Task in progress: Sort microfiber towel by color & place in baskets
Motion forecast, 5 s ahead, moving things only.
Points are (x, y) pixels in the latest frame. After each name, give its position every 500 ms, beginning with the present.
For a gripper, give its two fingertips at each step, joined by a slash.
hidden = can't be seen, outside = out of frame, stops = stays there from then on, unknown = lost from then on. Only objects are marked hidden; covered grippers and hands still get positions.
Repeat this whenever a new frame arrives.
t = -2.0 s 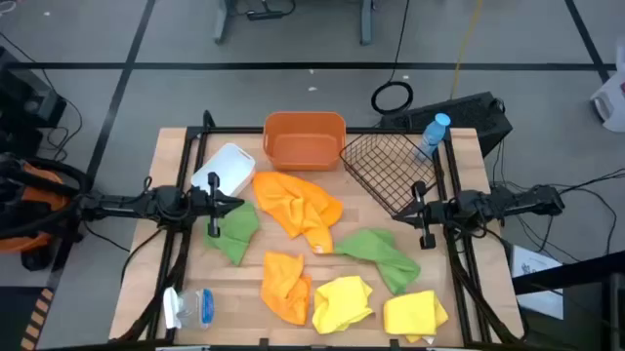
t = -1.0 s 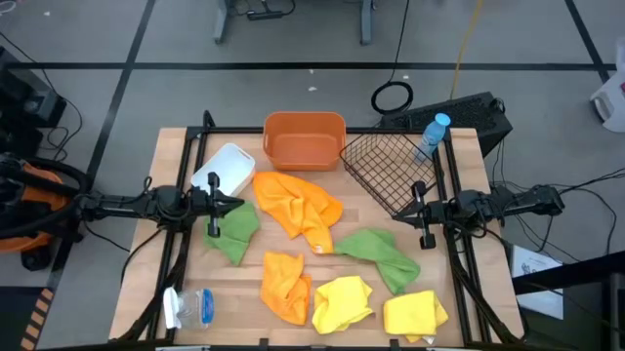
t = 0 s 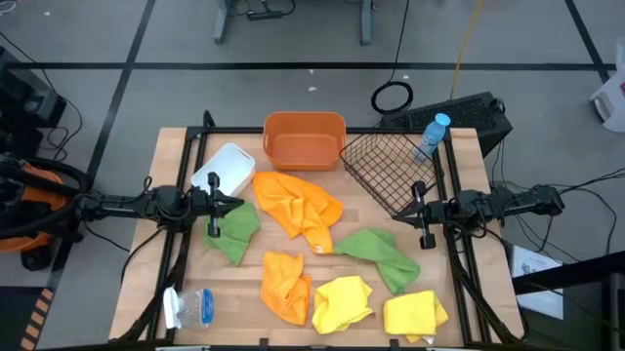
robot's left gripper: (244, 202)/(244, 204) (244, 202)/(244, 204) (244, 202)/(244, 204) (244, 202)/(244, 204) (244, 202)/(244, 204) (244, 202)/(244, 204) (244, 202)/(244, 204) (240, 197)/(240, 199) (234, 180)/(234, 182) (259, 194)/(259, 196) (275, 223)/(274, 225)
robot's right gripper: (392, 218)/(392, 218) (392, 218)/(392, 218) (392, 216)/(392, 216) (397, 210)/(397, 210) (409, 194)/(409, 194) (395, 185)/(395, 185) (358, 205)/(358, 205) (328, 228)/(328, 228) (323, 231)/(323, 231) (327, 231)/(327, 231) (332, 246)/(332, 246)

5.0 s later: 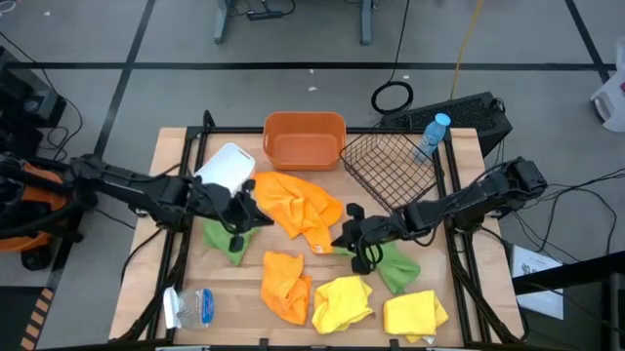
larger green towel: (383, 256) (383, 256) (383, 256) (383, 256) (383, 256) (383, 256) (380, 252) (377, 252) (370, 255) (357, 253) (346, 243)
robot's left gripper: (275, 223)/(274, 225) (290, 246)/(289, 248) (297, 246)/(296, 248) (299, 244)/(298, 245) (298, 244)/(298, 246) (298, 244)/(298, 246) (298, 244)/(298, 246) (299, 243)/(298, 245) (301, 243)/(301, 245) (304, 243)/(303, 245) (312, 243)/(312, 245)
robot's right gripper: (332, 246)/(332, 246) (341, 260)/(341, 260) (348, 259)/(349, 254) (364, 258)/(366, 248) (375, 263)/(381, 245) (378, 265)/(386, 246) (381, 262)/(388, 246) (383, 256)/(385, 253) (377, 259)/(377, 259) (366, 251)/(366, 250) (357, 239)/(357, 238)

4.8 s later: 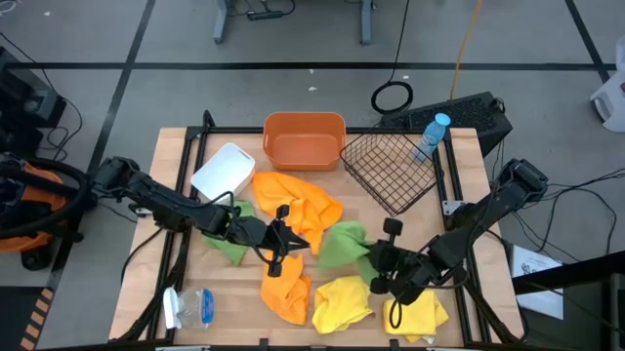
larger green towel: (350, 250) (340, 233) (334, 259) (327, 261) (321, 258) (320, 247) (316, 222) (283, 192) (269, 175) (279, 163) (289, 152)
robot's left gripper: (310, 244)/(310, 246) (313, 235)/(313, 237) (303, 253)/(303, 255) (313, 246)/(309, 269) (319, 245)/(314, 266) (319, 246)/(319, 247) (314, 220)/(314, 221) (273, 182)/(273, 183) (231, 170)/(231, 171) (233, 156)/(234, 157) (281, 145)/(281, 146)
robot's right gripper: (359, 246)/(359, 246) (352, 232)/(352, 231) (342, 253)/(342, 252) (328, 254)/(328, 253) (324, 250)/(324, 249) (322, 250)/(322, 242) (338, 254)/(339, 234) (351, 249)/(353, 231) (351, 242)/(351, 228) (345, 230)/(346, 218) (344, 224)/(345, 213)

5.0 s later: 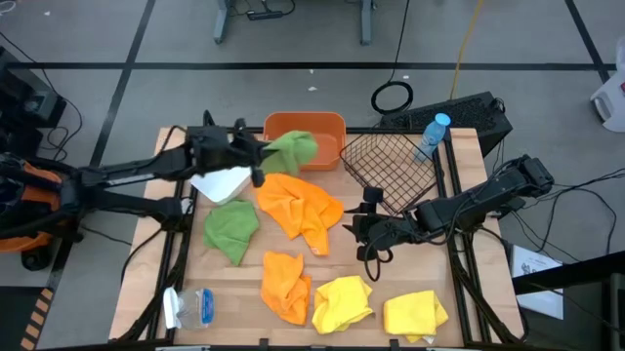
larger green towel: (289, 152) (302, 146) (307, 142) (307, 144) (306, 147) stops
robot's left gripper: (281, 145)/(281, 146) (302, 136)/(303, 137) (305, 131)/(305, 131) (307, 135)/(308, 138) (301, 130)/(306, 140) (306, 141)/(309, 152) (304, 143)/(305, 145) (306, 136)/(309, 146) (307, 151)/(308, 155) (309, 147)/(310, 149) (298, 153)/(298, 156)

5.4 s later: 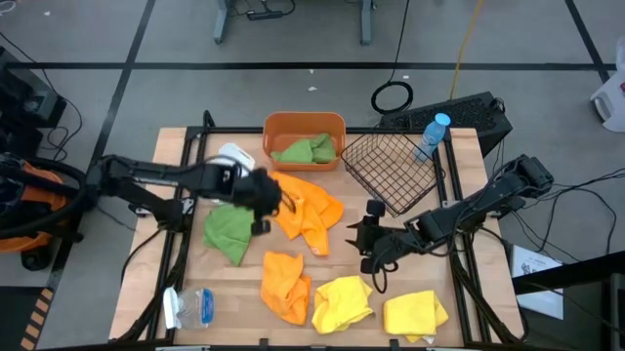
smaller green towel: (231, 229) (231, 229) (232, 229) (235, 229) (249, 235) (275, 229) (288, 219) (296, 206) (301, 202) (304, 206) (306, 206)
robot's left gripper: (277, 206)/(278, 209) (249, 224)/(251, 235) (235, 231)/(238, 245) (234, 236)/(236, 250) (251, 249)/(251, 250) (275, 231)/(275, 232) (283, 218)/(283, 219) (289, 206)/(289, 207) (291, 199)/(291, 200) stops
robot's right gripper: (346, 240)/(348, 228) (340, 254)/(340, 242) (334, 265)/(334, 253) (334, 265)/(334, 253) (332, 263)/(333, 251) (307, 258)/(308, 240) (297, 246)/(301, 220) (306, 237)/(314, 213) (318, 230)/(326, 210) (330, 220)/(329, 209) (322, 217)/(318, 209)

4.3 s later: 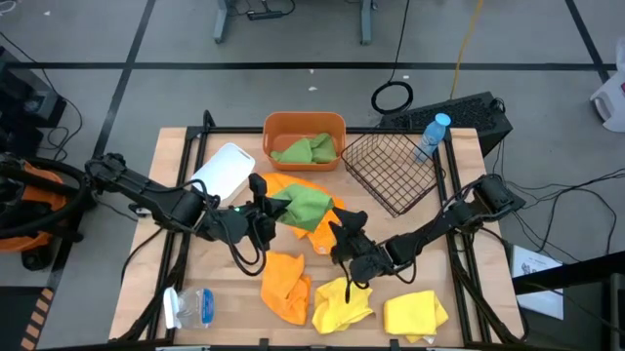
smaller green towel: (304, 206) (305, 206) (307, 206) (306, 208) (306, 213) (306, 222) (306, 231) (306, 235) (305, 238) (305, 236) (304, 219)
robot's left gripper: (292, 201)/(292, 203) (295, 199)/(295, 201) (295, 199)/(295, 200) (295, 196)/(295, 198) (296, 200)/(296, 201) (293, 207)/(293, 208) (294, 224)/(294, 225) (294, 223)/(294, 225) (297, 235)/(296, 236) (297, 237)/(297, 238) (288, 217)/(287, 227)
robot's right gripper: (330, 220)/(333, 207) (325, 221)/(321, 212) (319, 222)/(315, 214) (319, 235)/(316, 228) (320, 221)/(315, 214) (314, 225)/(314, 224) (315, 234)/(316, 228) (314, 241)/(319, 227) (310, 241)/(315, 226) (310, 236)/(311, 230) (308, 225)/(308, 224)

